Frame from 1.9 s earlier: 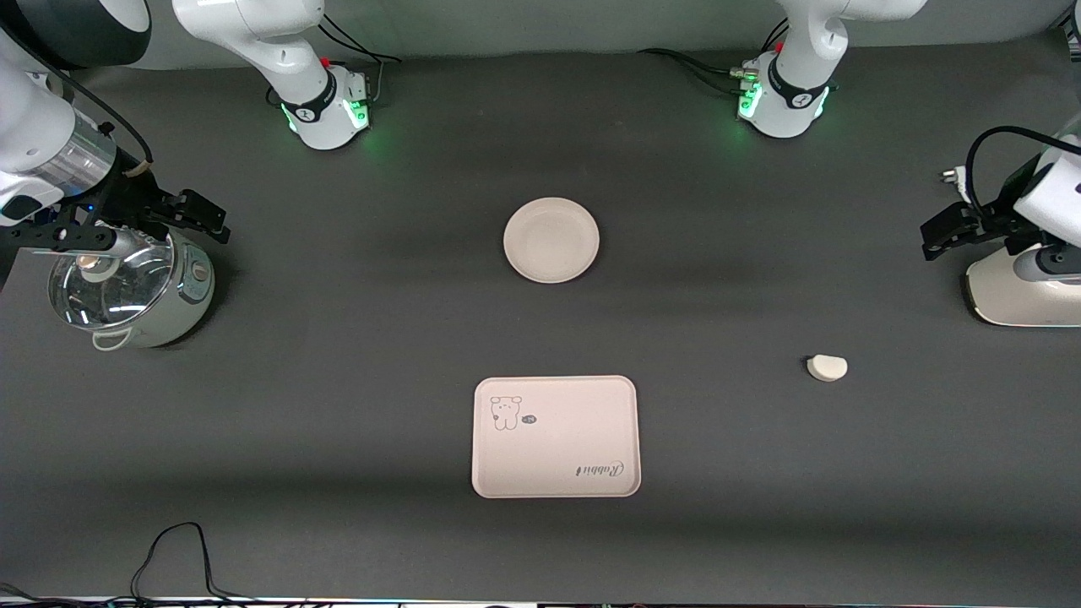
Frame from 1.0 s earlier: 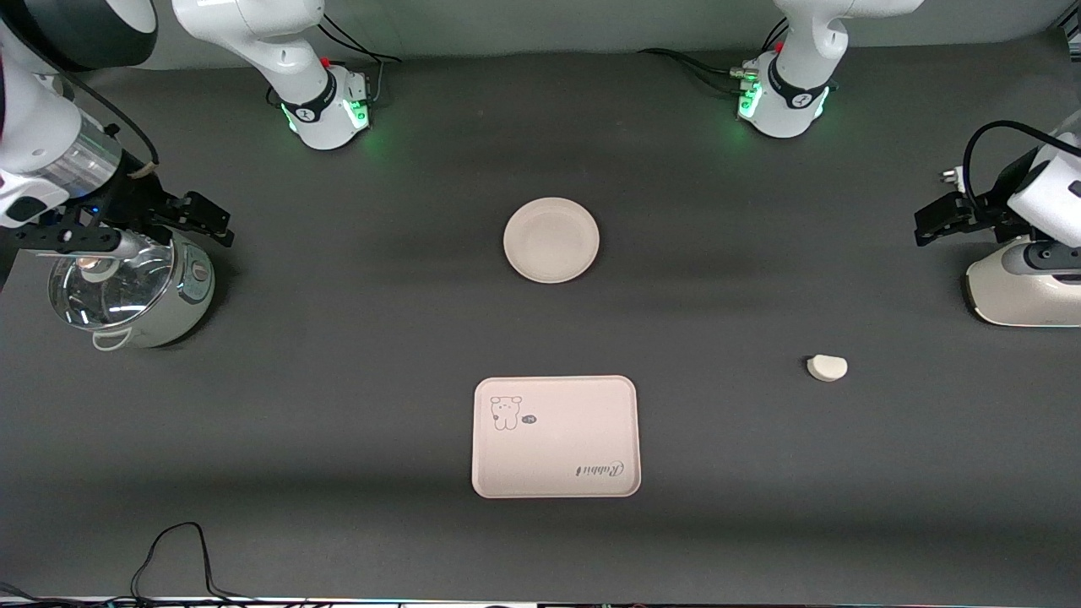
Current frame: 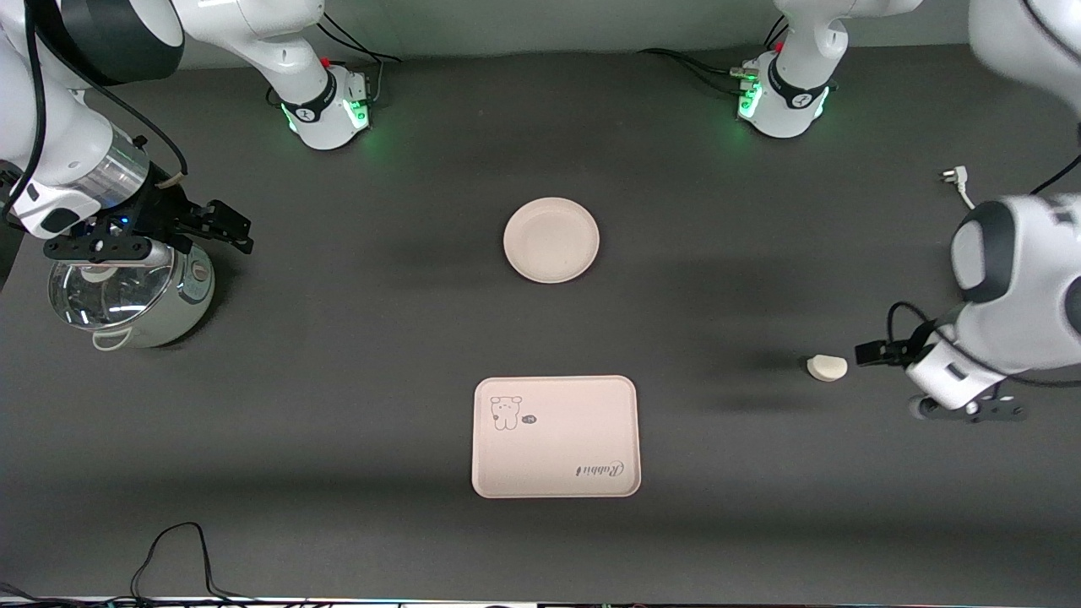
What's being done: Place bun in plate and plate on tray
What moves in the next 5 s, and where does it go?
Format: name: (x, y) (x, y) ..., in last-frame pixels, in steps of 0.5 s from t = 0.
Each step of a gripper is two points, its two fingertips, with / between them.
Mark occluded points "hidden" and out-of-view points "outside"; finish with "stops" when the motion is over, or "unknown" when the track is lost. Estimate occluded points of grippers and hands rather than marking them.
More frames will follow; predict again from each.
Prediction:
small white bun: (826, 367) (826, 367) (826, 367) (826, 367) (831, 354) (847, 313) (863, 271) (797, 227) hidden hidden hidden
robot's left gripper: (862, 361)/(920, 361) (816, 348)/(866, 350) (816, 356)/(862, 356) (809, 362)/(855, 362) (812, 371)/(843, 371) (819, 353)/(845, 353) (860, 295)/(891, 296) (796, 230)/(830, 229) (625, 222)/(656, 216) (561, 223)/(587, 217) (536, 229)/(560, 223)
robot's right gripper: (192, 249)/(249, 249) (194, 249)/(250, 249) (190, 249)/(244, 250) (190, 249)/(244, 250) (190, 249)/(244, 250) (192, 254)/(246, 254) (194, 252)/(248, 253) (197, 251)/(252, 251) (224, 245)/(277, 242) (230, 246)/(283, 244) (264, 255)/(316, 251)

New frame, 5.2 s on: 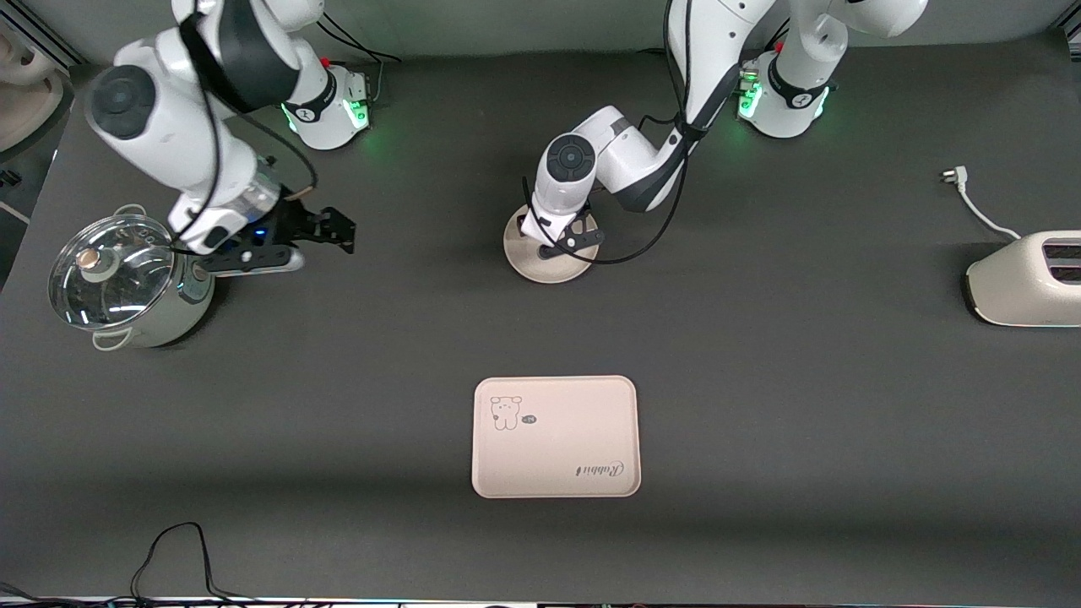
small white bun: hidden (552, 225) (552, 225) (552, 225) (552, 225) (552, 225) (557, 234) (566, 259) (565, 307) (560, 364) (554, 421)
round beige plate: (551, 240) (551, 240) (551, 240) (551, 240) (551, 240) (551, 240) (555, 249) (561, 274) (558, 323) (551, 380) (544, 438)
robot's left gripper: (532, 231)/(565, 222) (547, 244)/(591, 229) (741, 269)/(798, 258) (905, 275)/(969, 266) (912, 257)/(980, 251) (920, 251)/(990, 243) (917, 247)/(986, 240) stops
robot's right gripper: (297, 254)/(349, 249) (366, 252)/(415, 246) (449, 254)/(492, 248) (483, 251)/(523, 244) (484, 248)/(523, 243) (494, 249)/(518, 246) (508, 253)/(511, 253) (512, 270)/(514, 270) (512, 300)/(514, 300) (470, 371)/(472, 371) (483, 438)/(485, 438)

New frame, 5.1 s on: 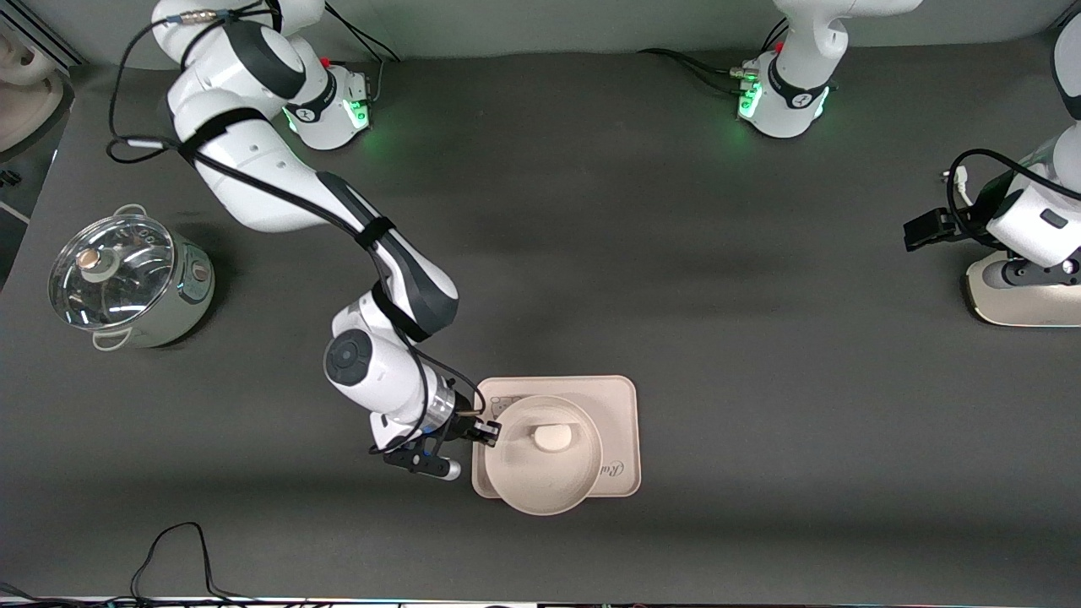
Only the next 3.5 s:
robot's right gripper: (490, 441)/(492, 441) (503, 432)/(505, 432) (505, 430)/(508, 430) (487, 427)/(514, 433) (403, 402)/(457, 405) (273, 374)/(334, 378) (134, 304)/(199, 313) (118, 267)/(179, 271)

